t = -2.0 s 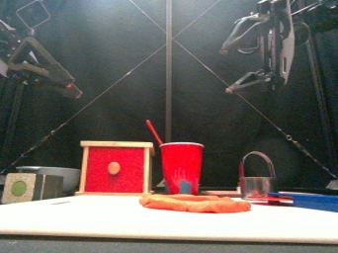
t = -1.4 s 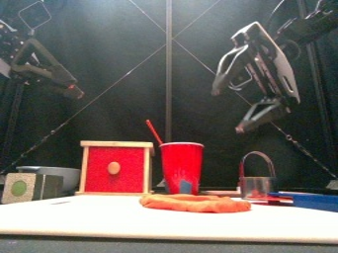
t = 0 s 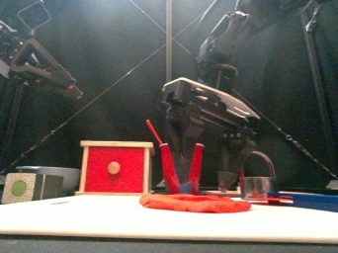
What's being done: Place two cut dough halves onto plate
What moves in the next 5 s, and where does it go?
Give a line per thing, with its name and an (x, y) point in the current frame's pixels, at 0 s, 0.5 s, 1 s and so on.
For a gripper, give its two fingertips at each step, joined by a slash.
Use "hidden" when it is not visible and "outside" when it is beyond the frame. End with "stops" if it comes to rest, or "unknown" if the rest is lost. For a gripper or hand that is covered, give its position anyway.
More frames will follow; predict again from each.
orange dough half: (187, 199) (187, 199) (187, 199) (187, 199) (187, 199) (195, 180) (207, 149) (228, 137) (236, 165) (247, 176) (248, 177)
left gripper: (81, 97)/(77, 97) (81, 97)/(77, 98) (81, 99)/(77, 99) (81, 100)/(77, 100) (81, 100)/(77, 100) (81, 100)/(76, 101) (81, 101)/(76, 102) (80, 102)/(75, 103) (79, 108)/(74, 108) stops
right gripper: (183, 183)/(223, 191) (175, 177)/(208, 184) (177, 181)/(204, 187) (181, 191)/(203, 192) (188, 199)/(201, 197) (197, 178)/(203, 177) (207, 142)/(211, 142) (226, 128)/(229, 128) (234, 157)/(236, 156) (243, 167)/(245, 167) (244, 168)/(246, 168)

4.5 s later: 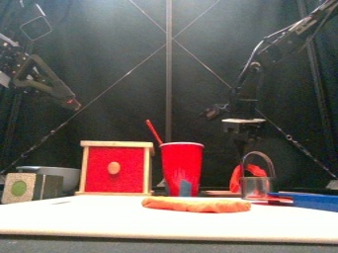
orange dough half: (196, 205) (196, 205) (196, 205) (196, 205) (196, 205) (196, 205) (196, 205) (196, 205) (197, 201) (202, 174) (208, 148)
right gripper: (243, 167)/(245, 167) (244, 168)/(246, 168) (244, 169)/(246, 168) (241, 161)/(240, 158) (236, 146)/(229, 141) (229, 135)/(219, 128) (213, 146)/(211, 139) (200, 172)/(206, 170) (195, 206)/(200, 199) (199, 174)/(203, 169) (203, 142)/(206, 139)

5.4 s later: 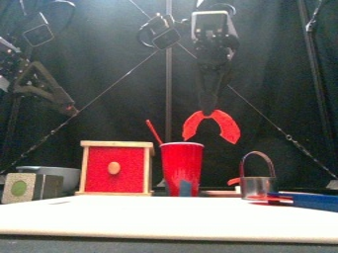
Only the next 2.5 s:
orange dough half: (212, 126) (224, 145) (237, 164) (247, 180) (247, 183) (247, 183)
right gripper: (207, 115)/(209, 114) (221, 136)/(223, 135) (235, 157)/(236, 156) (248, 174)/(248, 173) (252, 149)/(249, 150) (248, 138)/(242, 135)

